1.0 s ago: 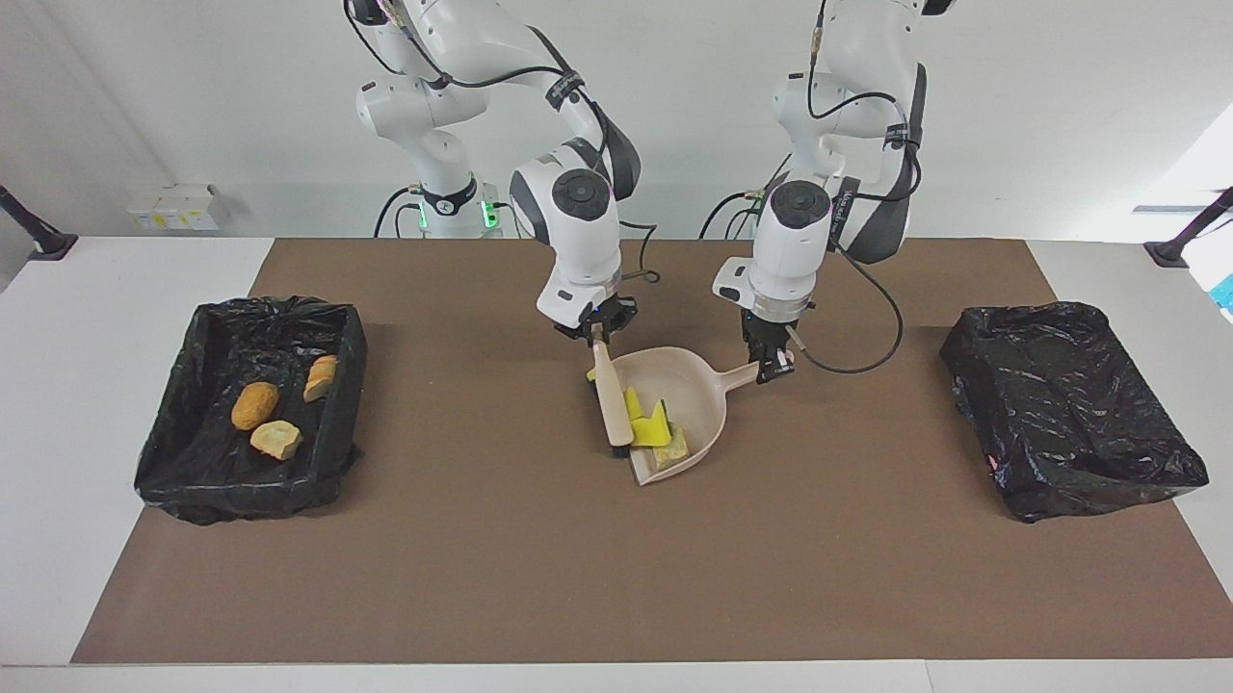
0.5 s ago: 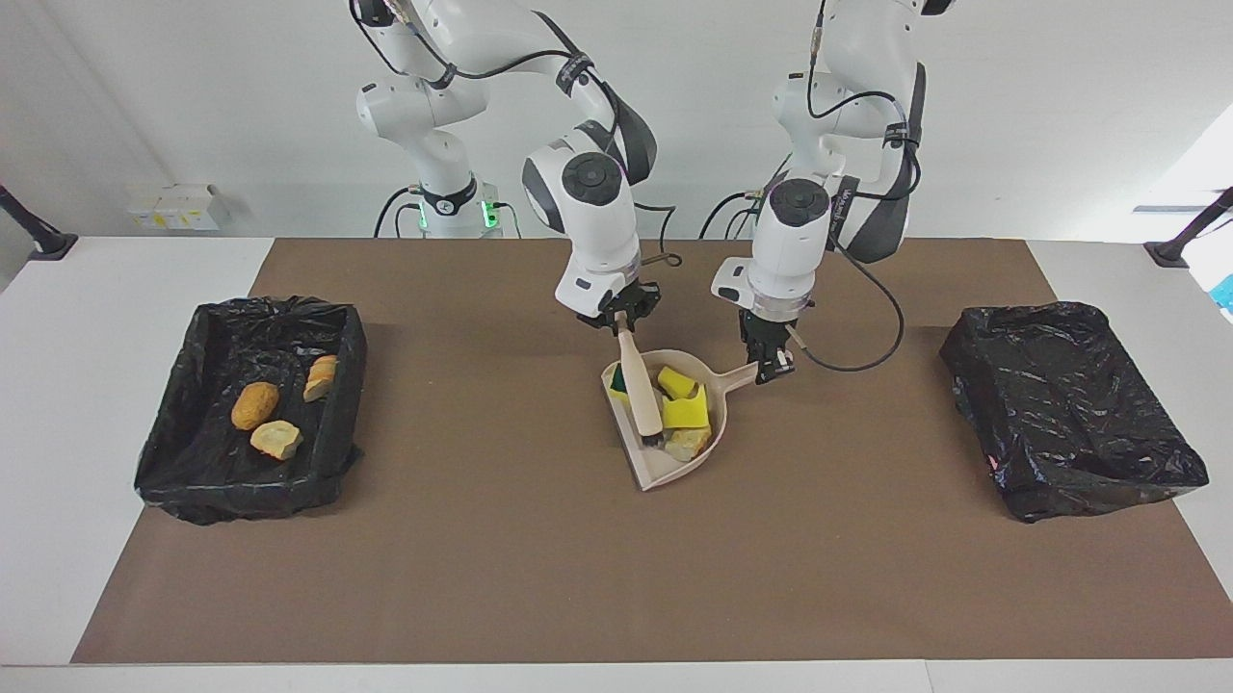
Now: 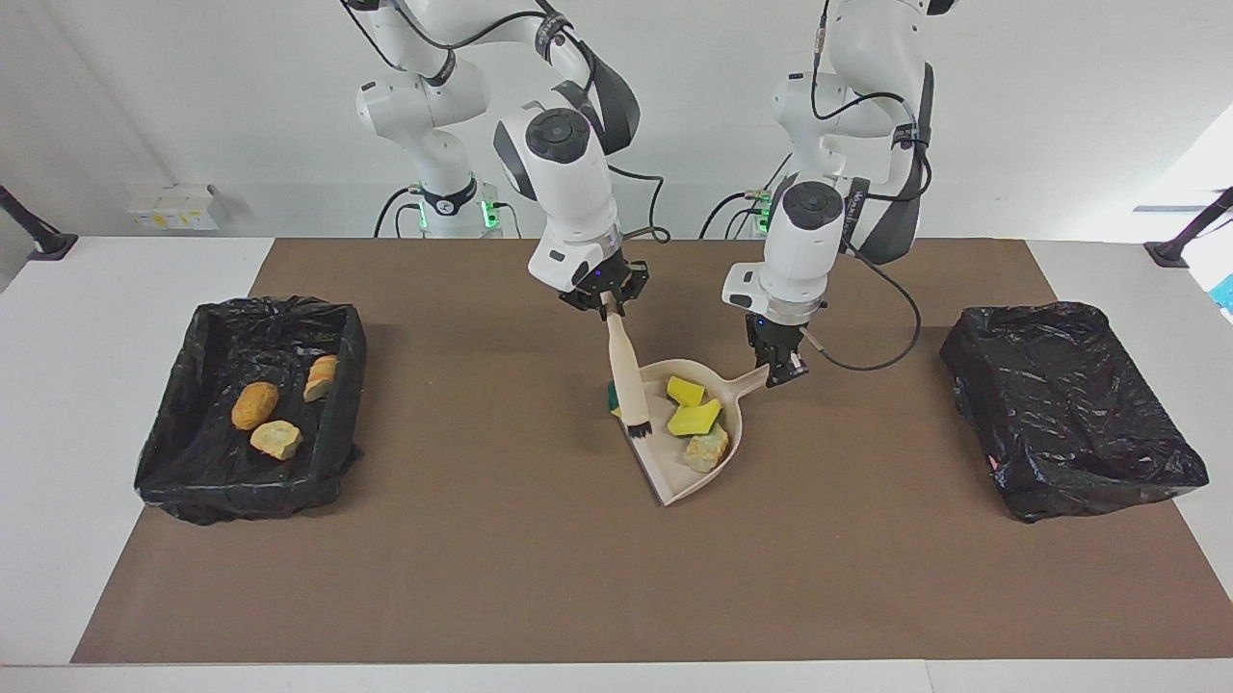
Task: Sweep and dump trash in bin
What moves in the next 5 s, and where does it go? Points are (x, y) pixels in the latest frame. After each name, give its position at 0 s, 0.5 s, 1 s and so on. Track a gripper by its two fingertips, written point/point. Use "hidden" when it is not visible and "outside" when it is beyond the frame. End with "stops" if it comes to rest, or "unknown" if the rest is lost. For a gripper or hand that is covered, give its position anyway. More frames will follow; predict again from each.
beige hand brush: (626, 372) (638, 364) (609, 358) (620, 320) (664, 300) (665, 298) stops
beige dustpan: (686, 423) (688, 425) (707, 427) (763, 425) (945, 399) (1131, 368) (1163, 358) (1175, 362) (1185, 358) (1175, 351) (1070, 380)
small yellow sponge: (684, 391) (690, 393) (705, 393) (757, 389) (925, 360) (1095, 335) (1118, 330) (1112, 346) (1115, 350) (1110, 367) hidden
yellow sponge: (694, 418) (697, 420) (719, 420) (774, 418) (958, 389) (1143, 354) (1152, 354) (1129, 375) (1057, 425) (1069, 437) (1069, 437)
green and yellow sponge: (622, 398) (647, 406) (663, 404) (716, 404) (889, 383) (1066, 366) (1082, 365) (1071, 385) (1081, 377) (1098, 400) hidden
pale bread chunk: (705, 449) (711, 450) (734, 450) (793, 447) (985, 420) (1181, 380) (1187, 377) (1154, 398) (1091, 455) stops
robot's left gripper: (762, 373)/(772, 386) (766, 374)/(776, 387) (801, 364)/(814, 377) (918, 337)/(934, 350) (1067, 298)/(1089, 308) (1166, 268)/(1191, 275) outside outside outside outside (1123, 269)/(1152, 276)
robot's right gripper: (604, 319)/(619, 316) (615, 314)/(629, 310) (604, 293)/(618, 293) (639, 259)/(652, 259) (656, 267)/(668, 266) (650, 267)/(675, 266) (625, 258)/(675, 258) (565, 262)/(621, 255) (454, 284)/(515, 267) (350, 296)/(416, 285) (281, 286)/(348, 287)

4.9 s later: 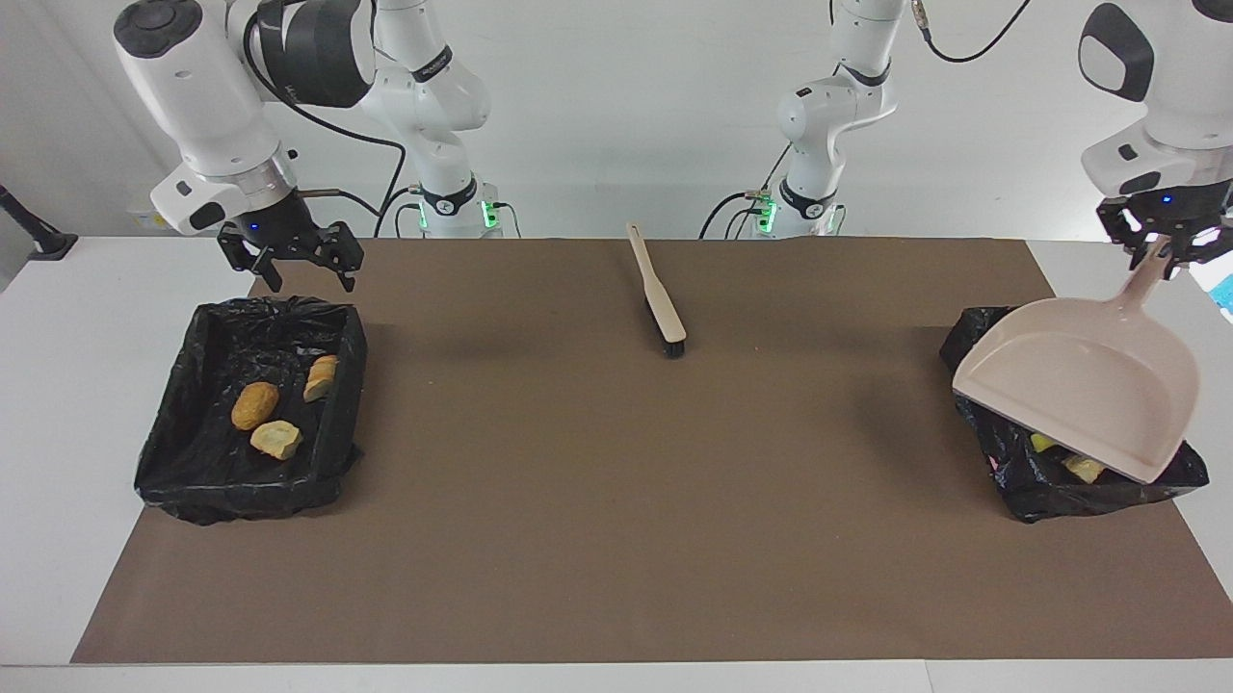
beige dustpan: (1085, 375) (965, 416) (817, 458) (727, 468) (676, 467) stops
robot's left gripper: (1150, 262)/(1179, 270) (936, 311)/(960, 314) (782, 354)/(801, 353) (681, 382)/(698, 382) (653, 375)/(670, 376) (650, 379)/(686, 376) (720, 335)/(775, 325) (850, 297)/(912, 294) (938, 237)/(1003, 232) (969, 210)/(1034, 204) (967, 209)/(1032, 204)
robot's right gripper: (281, 289)/(349, 288) (281, 269)/(350, 270) (271, 256)/(340, 258) (275, 256)/(345, 257) stops

